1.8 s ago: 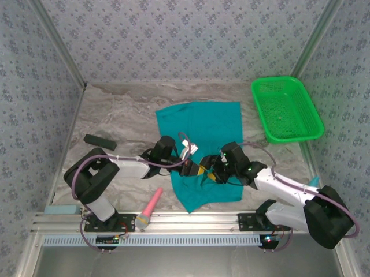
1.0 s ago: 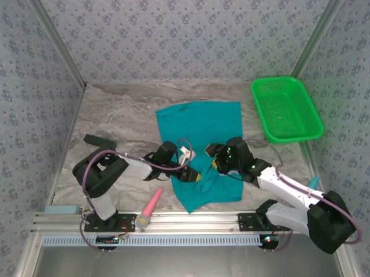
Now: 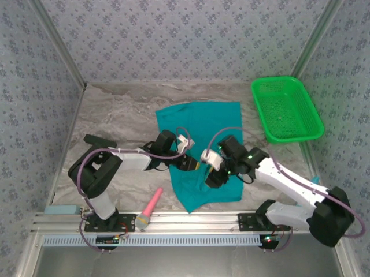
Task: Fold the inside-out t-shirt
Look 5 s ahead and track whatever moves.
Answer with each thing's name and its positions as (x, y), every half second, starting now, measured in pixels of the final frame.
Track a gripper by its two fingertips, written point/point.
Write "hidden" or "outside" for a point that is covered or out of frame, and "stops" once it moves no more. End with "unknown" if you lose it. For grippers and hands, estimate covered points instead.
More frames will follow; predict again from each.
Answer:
robot's left gripper: (196, 164)/(199, 166) (191, 162)/(195, 163) (186, 160)/(191, 161) (186, 154)/(191, 155) (186, 155)/(191, 156) (184, 163)/(189, 165) (198, 178)/(203, 181) (197, 174)/(201, 177) (196, 172)/(200, 175) (196, 171)/(200, 173) (196, 169)/(200, 171)
robot's right gripper: (206, 182)/(211, 172) (210, 189)/(208, 178) (211, 189)/(211, 188) (216, 214)/(215, 213) (204, 192)/(205, 181) (213, 180)/(216, 170) (221, 159)/(231, 151) (217, 169)/(225, 172) (208, 168)/(216, 170) (204, 165)/(211, 166) (198, 173)/(204, 174)

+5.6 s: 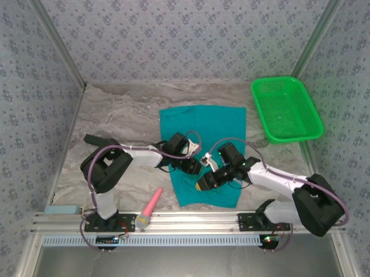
teal t-shirt: (205, 153) (205, 153) (205, 153) (205, 153) (205, 153) (205, 153) (206, 153) (204, 149) (201, 142) (200, 136) (197, 120)
robot's left gripper: (196, 169)/(201, 170) (199, 164)/(203, 166) (200, 163)/(204, 164) (201, 161)/(205, 162) (198, 142)/(203, 145) (231, 187)/(229, 197) (239, 197)/(235, 207) (237, 189)/(237, 189) (224, 144)/(224, 145) (217, 137)/(218, 137) (216, 135)/(217, 135)
robot's right gripper: (196, 187)/(200, 186) (206, 178)/(212, 176) (201, 188)/(209, 185) (198, 196)/(204, 192) (220, 165)/(231, 168) (250, 159)/(258, 171) (254, 154)/(261, 166) (254, 155)/(261, 167) (230, 166)/(240, 175) (205, 181)/(216, 184) (200, 185)/(202, 185)

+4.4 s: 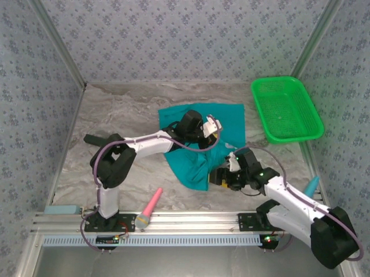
teal t-shirt: (201, 140) (198, 124) (195, 109) (193, 102) (196, 121) (197, 100) (179, 70) (174, 117) stops
robot's left gripper: (218, 138)/(218, 139) (218, 136)/(218, 136) (197, 111)/(197, 112) (168, 61)/(168, 61) (173, 69)/(174, 70) (168, 36)/(168, 36) (157, 57)/(157, 57) (144, 166)/(153, 161) (141, 145)/(151, 140) (144, 142)/(154, 138) (148, 141)/(157, 138)
robot's right gripper: (209, 180)/(219, 184) (197, 186)/(204, 186) (209, 155)/(209, 155) (230, 93)/(230, 92) (238, 85)/(239, 84) (229, 36)/(229, 36) (219, 62)/(220, 62) (215, 175)/(217, 162) (179, 162)/(179, 149) (170, 165)/(168, 155) (175, 178)/(175, 177)

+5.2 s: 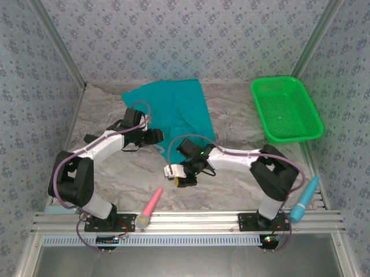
teal t-shirt: (174, 117) (175, 119) (182, 141) (180, 143) (180, 142) (181, 143) (182, 144) (184, 147) stops
robot's left gripper: (152, 141)/(162, 139) (181, 136)/(187, 135) (191, 170)/(195, 170) (175, 160)/(182, 158) (181, 159)/(181, 159) (176, 162)/(183, 163) (190, 159)/(196, 160) (190, 164)/(190, 164) (198, 158)/(198, 158) (196, 162)/(196, 162) (194, 163)/(194, 163)
robot's right gripper: (177, 185)/(176, 183) (205, 128)/(212, 124) (193, 138)/(199, 136) (192, 158)/(199, 155) (198, 153)/(198, 153) (210, 159)/(214, 158) (205, 153)/(212, 151) (208, 166)/(208, 166) (208, 163)/(214, 162) (202, 168)/(207, 168) (204, 161)/(204, 161)

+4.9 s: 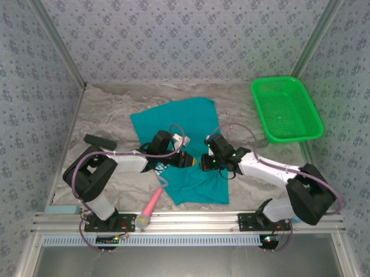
robot's left gripper: (195, 162)/(196, 162) (185, 164)/(191, 166) (184, 155)/(189, 160) (201, 155)/(203, 157) (202, 158)/(204, 161) (196, 149)/(196, 149) (194, 161)/(199, 163) (200, 155)/(202, 156) (195, 151)/(195, 151) (193, 156)/(194, 156) (192, 155)/(192, 155)
robot's right gripper: (203, 163)/(203, 163) (205, 157)/(205, 157) (204, 151)/(206, 150) (213, 153)/(219, 152) (208, 161)/(209, 161) (207, 167)/(207, 167) (207, 165)/(207, 165) (202, 165)/(202, 165) (215, 158)/(218, 157) (204, 163)/(210, 156) (193, 168)/(195, 158)

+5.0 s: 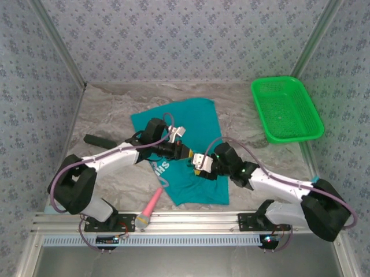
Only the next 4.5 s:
teal t-shirt: (184, 149) (186, 157) (188, 162) stops
robot's left gripper: (192, 156)/(193, 156) (186, 151)/(186, 151) (175, 155)/(180, 155) (176, 167)/(182, 169) (181, 166)/(188, 168) (186, 157)/(187, 157) (192, 159)/(192, 159) (192, 159)/(192, 159) (191, 158)/(191, 158) (181, 155)/(182, 155)
robot's right gripper: (195, 170)/(197, 161) (190, 167)/(190, 167) (193, 183)/(192, 182) (195, 183)/(194, 176) (197, 173)/(198, 163) (200, 175)/(200, 164) (199, 178)/(197, 168) (199, 175)/(197, 168) (200, 172)/(200, 171) (198, 177)/(198, 176)

